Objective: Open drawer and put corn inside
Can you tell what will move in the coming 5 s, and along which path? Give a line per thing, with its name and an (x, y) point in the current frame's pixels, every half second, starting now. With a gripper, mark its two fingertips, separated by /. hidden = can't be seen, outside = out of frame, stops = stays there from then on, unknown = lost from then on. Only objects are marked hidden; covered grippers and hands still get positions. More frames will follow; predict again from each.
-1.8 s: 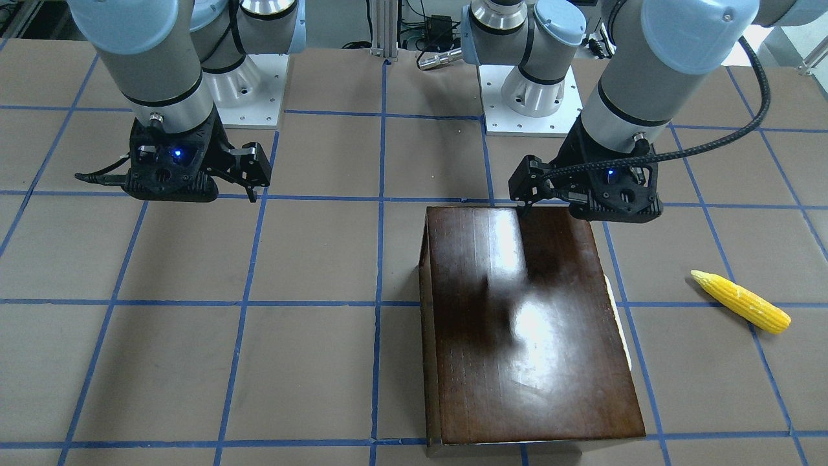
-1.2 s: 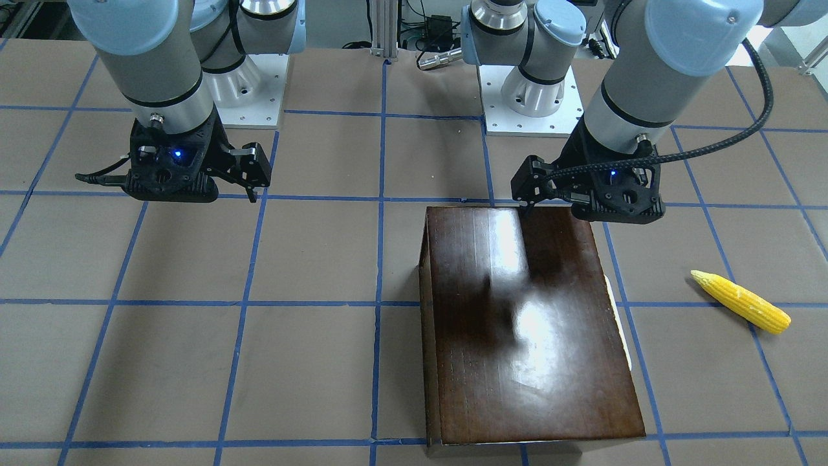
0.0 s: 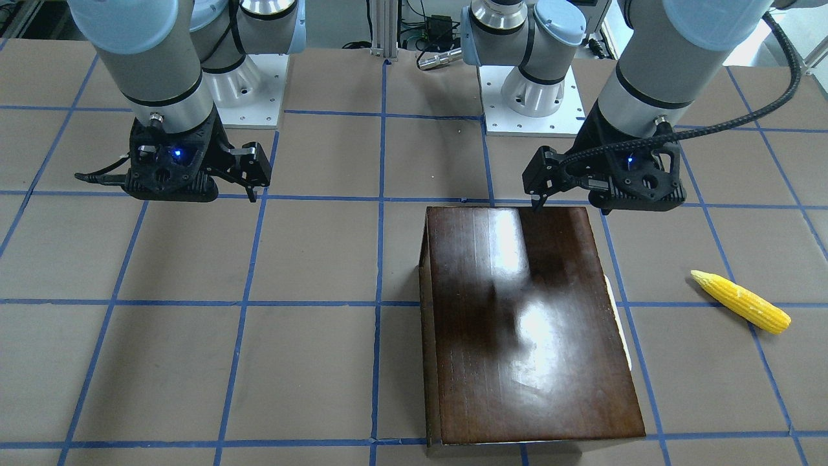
robot's left gripper: (595, 211)/(533, 208) (642, 221)/(583, 224) (717, 249)/(661, 250) (725, 292)/(675, 287) (698, 318)/(653, 312) (675, 330)/(633, 323) (662, 335)/(622, 328) (653, 336)/(615, 329) (644, 340)/(607, 333) stops

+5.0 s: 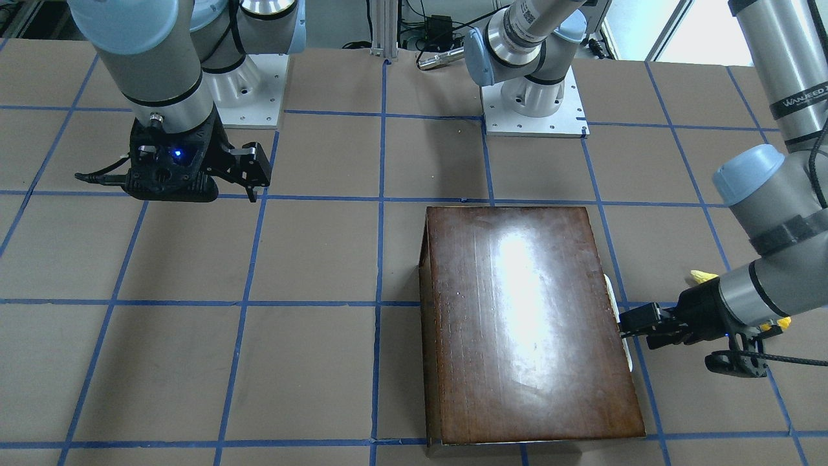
wooden drawer with white handle: (541, 321) (543, 321) (545, 321) (546, 321) (550, 321) (557, 321) (568, 322) (577, 322) (581, 322) (586, 322) (593, 322)
robot's left gripper: (643, 344)/(607, 337) (647, 344)/(610, 336) (650, 346)/(613, 334) (652, 346)/(615, 334) (658, 346)/(620, 333) (665, 345)/(627, 332) (675, 344)/(638, 330) (683, 343)/(646, 329) (689, 342)/(652, 328) (701, 346)/(661, 330) (710, 345)/(671, 330)

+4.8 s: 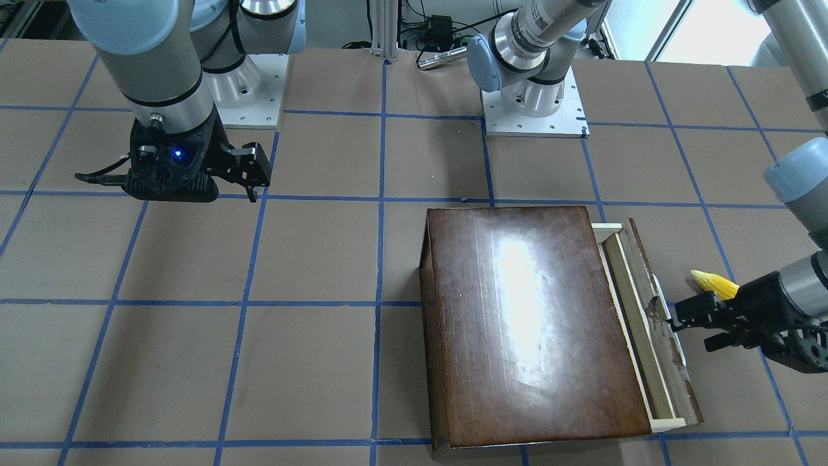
wooden drawer with white handle: (589, 322) (597, 322) (606, 322) (613, 322) stops
robot's left gripper: (703, 347)/(664, 331) (713, 345)/(674, 330) (721, 345)/(681, 330) (732, 345)/(692, 329) (740, 345)/(700, 329) (775, 331)/(731, 321) (810, 297)/(774, 307) (793, 290)/(765, 311) (783, 285)/(757, 312) (776, 287)/(749, 314) (766, 290)/(740, 315)

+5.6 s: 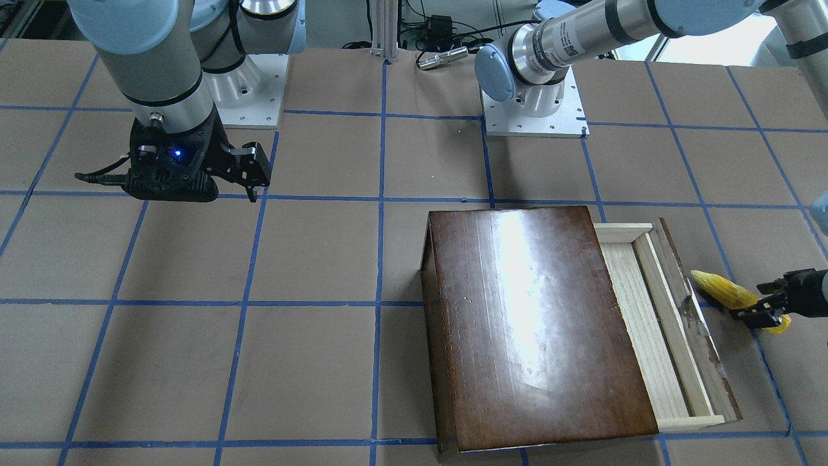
yellow corn cob: (743, 302) (747, 302) (763, 303) (788, 304) (798, 305) (792, 306) (763, 312) (716, 322) (692, 323) (669, 324) (654, 329)
robot's left gripper: (759, 290)/(732, 315) (748, 298)/(733, 311) (764, 301)/(752, 312) (798, 310)/(783, 320) (826, 308)/(814, 313) (821, 309)/(807, 312) (772, 314)/(755, 316) (711, 324)/(695, 324) (673, 323)/(658, 322) (657, 326)/(644, 325) (662, 330)/(635, 328)

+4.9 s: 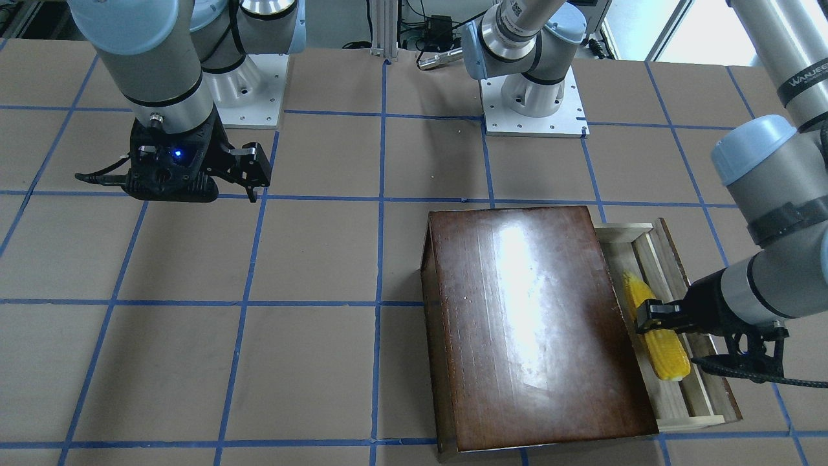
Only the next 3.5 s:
robot's left gripper: (659, 329)/(638, 328) (679, 330)/(630, 326) (709, 318)/(650, 313) (692, 302)/(629, 296) (643, 276)/(580, 270) (604, 248)/(542, 244) (594, 235)/(533, 231) (603, 235)/(540, 232)

